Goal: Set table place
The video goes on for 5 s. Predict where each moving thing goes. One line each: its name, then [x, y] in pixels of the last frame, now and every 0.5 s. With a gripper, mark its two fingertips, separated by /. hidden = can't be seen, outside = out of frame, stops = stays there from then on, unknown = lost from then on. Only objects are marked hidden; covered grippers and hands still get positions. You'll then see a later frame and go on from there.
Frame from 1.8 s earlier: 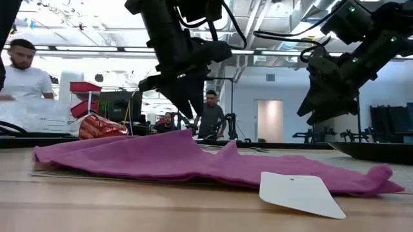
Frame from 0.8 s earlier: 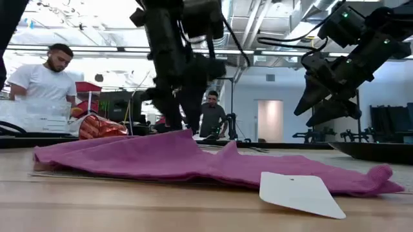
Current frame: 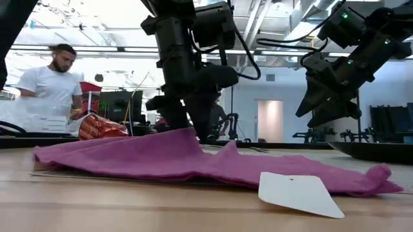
purple cloth napkin: [206, 163] [196, 143] [185, 122] [180, 97] [190, 79] [166, 84] [167, 102] [174, 119] [169, 115] [158, 91] [147, 68]
left gripper: [186, 138]/[203, 142] [189, 105]/[202, 108] [192, 71]/[200, 74] [197, 34]/[201, 37] [204, 13]/[208, 15] [172, 16]/[176, 19] [180, 48]/[184, 50] [200, 77]/[204, 80] [214, 76]/[218, 79] outside outside
right gripper: [296, 116]/[308, 127] [294, 99]/[303, 112] [292, 81]/[299, 97] [293, 64]/[297, 81] [308, 43]/[306, 63] [307, 36]/[306, 58] [302, 41]/[304, 62] [299, 47]/[302, 66] stops

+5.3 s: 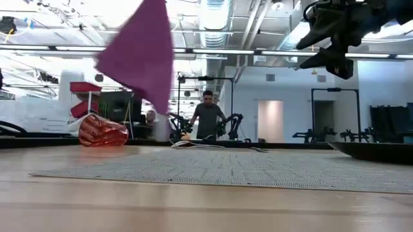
purple cloth napkin: [141, 54] [173, 113] [188, 110] [210, 89] [235, 67] [240, 56] [240, 46] [237, 42] [221, 61] [206, 80] [200, 99]
left gripper: outside [204, 79]/[209, 81] [213, 46]/[219, 47] [227, 22]/[232, 24] [241, 4]/[246, 5] outside outside outside outside outside [216, 28]/[221, 30]
right gripper: [296, 48]/[299, 67] [296, 48]/[299, 67] [299, 64]/[303, 82] [291, 45]/[293, 67] [280, 17]/[279, 42] [270, 16]/[270, 40] [260, 21]/[261, 42] [251, 27]/[253, 46] [246, 35]/[248, 53] [241, 44]/[244, 61] [242, 53]/[245, 68]

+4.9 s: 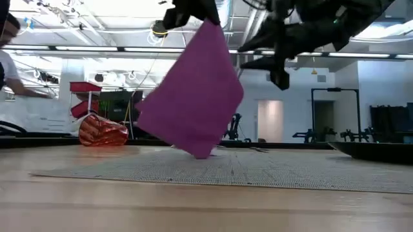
purple cloth napkin: [193, 95] [229, 113] [258, 48] [246, 51] [236, 59] [215, 101] [198, 129] [192, 133] stops
left gripper: [214, 23]/[219, 24] [225, 52]/[228, 54] outside outside [226, 0]/[231, 1] [217, 46]/[221, 48] [199, 87]/[203, 89] [185, 99]/[189, 101] [191, 97]/[195, 98] stops
right gripper: [237, 51]/[240, 66] [262, 60]/[265, 74] [248, 54]/[251, 70] [240, 62]/[244, 75] [238, 64]/[243, 74] [231, 88]/[237, 97] [232, 113]/[239, 122] [239, 129]/[246, 140] [234, 137]/[241, 150] [229, 137]/[235, 146] [227, 138]/[231, 142]

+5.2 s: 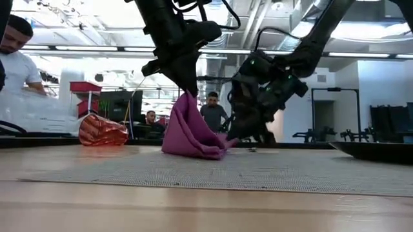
purple cloth napkin: [193, 131] [192, 128] [189, 131] [191, 124] [194, 117] [184, 130] [186, 145] [187, 147] [186, 147] [165, 147] [85, 150]
left gripper: [192, 96]/[196, 97] [190, 93]/[194, 95] [180, 97]/[185, 99] [173, 85]/[177, 87] [166, 73]/[170, 75] [146, 94]/[153, 95] [145, 116]/[155, 115] [173, 119]/[181, 115] [183, 135]/[188, 134] [155, 143]/[163, 143] [76, 144]/[86, 144]
right gripper: [226, 138]/[229, 140] [223, 105]/[225, 107] [226, 117]/[228, 119] [220, 108]/[223, 110] [215, 98]/[217, 101] [225, 112]/[230, 115] [234, 121]/[243, 130] [244, 124]/[250, 135] [264, 148]/[269, 149] [273, 153]/[278, 154] [276, 153]/[281, 155]

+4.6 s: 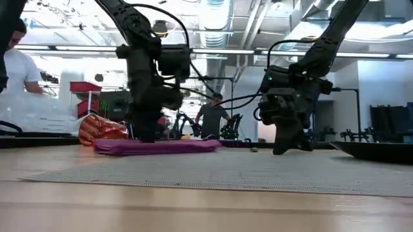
purple cloth napkin: [156, 147] [68, 151] [61, 152] [39, 153] [25, 151] stops
grey woven placemat: [240, 171] [241, 171] [241, 171] [241, 171] [241, 171] [241, 171] [241, 171] [241, 171] [241, 171] [238, 172] [225, 172]
left gripper: [145, 143]/[153, 143] [59, 144]/[69, 144] [86, 129]/[93, 130] [47, 140]/[57, 140] [13, 135]/[22, 136] [74, 98]/[80, 96] [149, 62]/[154, 59] [194, 65]/[198, 63] [236, 88]/[238, 84] [210, 137]/[214, 133] [203, 151]/[209, 148]
right gripper: [274, 153]/[279, 155] [276, 153]/[282, 155] [276, 153]/[282, 155] [276, 153]/[282, 155] [275, 153]/[281, 155] [283, 125]/[288, 127] [293, 100]/[297, 102] [311, 112]/[316, 113] [352, 119]/[358, 120] [350, 146]/[358, 147] [302, 145]/[309, 146]

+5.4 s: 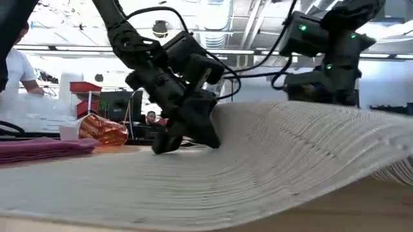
purple cloth napkin: [23, 151] [23, 151] [21, 150] [21, 150] [22, 150] [22, 150] [23, 150] [20, 149] [18, 148] [16, 148] [13, 148]
grey woven placemat: [223, 166] [239, 161] [210, 190] [210, 190] [210, 190] [211, 191] [212, 191] [210, 190] stops
floral ceramic plate: hidden hidden [339, 152] [339, 152] [346, 150] [354, 148] [361, 146] [304, 143] [247, 141] [189, 139] [125, 137]
left gripper: [214, 148]/[219, 145] [258, 61]/[263, 53] [257, 108]/[262, 105] [260, 134]/[273, 117] [266, 134]/[279, 118] [274, 130]/[282, 119] [282, 126]/[286, 121] [237, 120]/[240, 115] [192, 114]/[195, 110] [147, 108]/[149, 104] [108, 106]/[106, 101]
right gripper: [316, 144]/[324, 146] [324, 144]/[332, 146] [324, 144]/[332, 146] [335, 140]/[343, 142] [343, 140]/[350, 141] [349, 140]/[357, 141] [355, 140]/[363, 142] [351, 148]/[360, 150] [348, 156]/[357, 157] [344, 164]/[354, 165] [344, 162]/[354, 164]

